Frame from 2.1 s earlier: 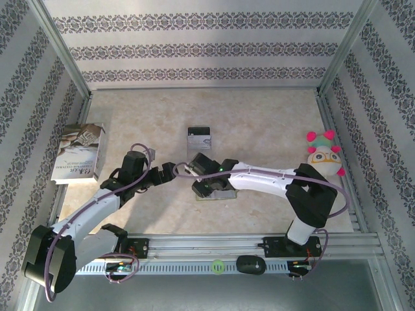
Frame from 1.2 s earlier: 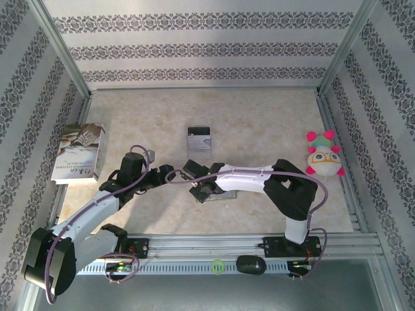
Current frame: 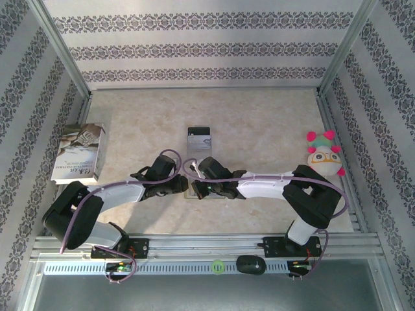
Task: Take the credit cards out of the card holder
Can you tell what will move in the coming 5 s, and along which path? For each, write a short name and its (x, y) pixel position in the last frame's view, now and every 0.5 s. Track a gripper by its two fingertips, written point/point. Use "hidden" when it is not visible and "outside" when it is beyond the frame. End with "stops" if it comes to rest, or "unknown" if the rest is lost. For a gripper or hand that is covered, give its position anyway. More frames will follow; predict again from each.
white patterned credit card: (196, 186) (197, 186) (198, 186) (200, 185) (201, 185) (199, 185) (199, 185) (199, 186) (200, 186) (202, 185) (206, 185)
robot's right gripper: (194, 186)/(194, 186) (200, 184)/(203, 183) (212, 179)/(220, 178) (221, 176)/(228, 175) (202, 183)/(207, 182) (205, 183)/(209, 183) (204, 185)/(207, 185) (203, 185)/(205, 186) (203, 186)/(205, 186) (205, 186)/(205, 186) (213, 184)/(213, 184)

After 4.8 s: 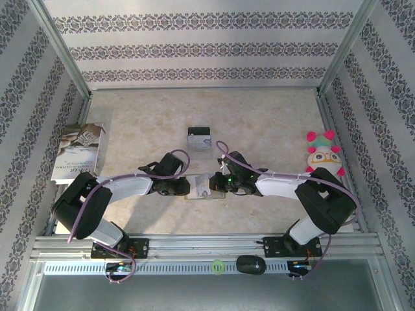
robot's left gripper: (184, 191)/(188, 191) (184, 190)/(191, 191) (182, 180)/(190, 180) (193, 187)/(199, 188) (193, 187)/(198, 187) (193, 187)/(197, 187) (194, 187)/(198, 187) (195, 187)/(198, 187) (192, 187)/(199, 188) (184, 184)/(195, 187) (187, 179)/(197, 182)
robot's right gripper: (210, 185)/(210, 185) (213, 184)/(213, 184) (208, 185)/(208, 185) (207, 185)/(207, 185) (210, 184)/(210, 184) (210, 183)/(215, 184) (210, 182)/(214, 182) (207, 183)/(209, 183) (205, 183)/(211, 183) (210, 179)/(216, 179) (212, 178)/(217, 179)

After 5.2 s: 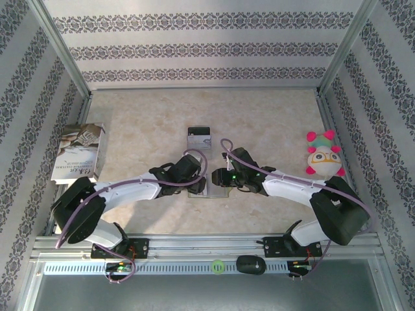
robot's left gripper: (191, 180)/(202, 183) (192, 187)/(199, 189) (193, 187)/(199, 189) (192, 187)/(199, 189) (192, 187)/(198, 189) (192, 187)/(199, 189) (188, 187)/(194, 189) stops
robot's right gripper: (213, 178)/(219, 178) (215, 178)/(221, 178) (210, 184)/(213, 184) (204, 184)/(207, 184) (204, 185)/(207, 185) (205, 186)/(208, 186) (203, 186)/(207, 186) (202, 186)/(205, 186) (206, 185)/(206, 185) (210, 183)/(211, 183) (205, 182)/(206, 182)

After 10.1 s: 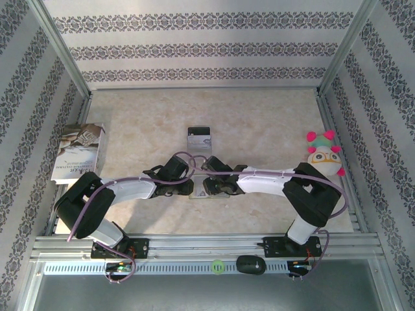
robot's left gripper: (186, 187)/(191, 188) (185, 187)/(191, 188) (187, 185)/(191, 185) (195, 179)/(198, 180) (196, 186)/(197, 187) (195, 186)/(196, 186) (195, 186)/(197, 186) (196, 186)/(196, 186) (195, 186)/(197, 186) (190, 186)/(190, 186) (191, 186)/(192, 186)
robot's right gripper: (209, 186)/(217, 183) (217, 178)/(224, 176) (206, 180)/(212, 179) (210, 180)/(215, 180) (207, 185)/(213, 184) (203, 185)/(207, 185) (206, 186)/(210, 186) stops

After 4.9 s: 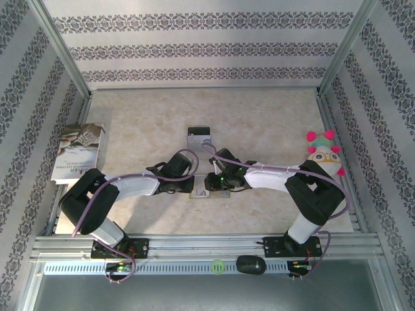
white patterned credit card: (203, 185) (207, 184) (212, 183) (216, 181) (210, 183) (209, 183) (207, 154) (203, 137) (201, 134) (200, 136) (200, 137)
robot's left gripper: (191, 186)/(192, 186) (191, 187)/(192, 187) (191, 187)/(191, 187) (191, 186)/(192, 186) (191, 186)/(193, 186) (191, 186)/(193, 186) (180, 172)/(199, 173) (161, 174)/(181, 173) (154, 177)/(174, 174) stops
robot's right gripper: (207, 186)/(211, 186) (207, 185)/(210, 185) (211, 184)/(211, 184) (219, 181)/(219, 181) (212, 183)/(213, 183) (211, 181)/(212, 181) (209, 148)/(209, 148) (202, 136)/(202, 136) (204, 135)/(204, 134) (204, 139)/(204, 138) (199, 140)/(201, 130)

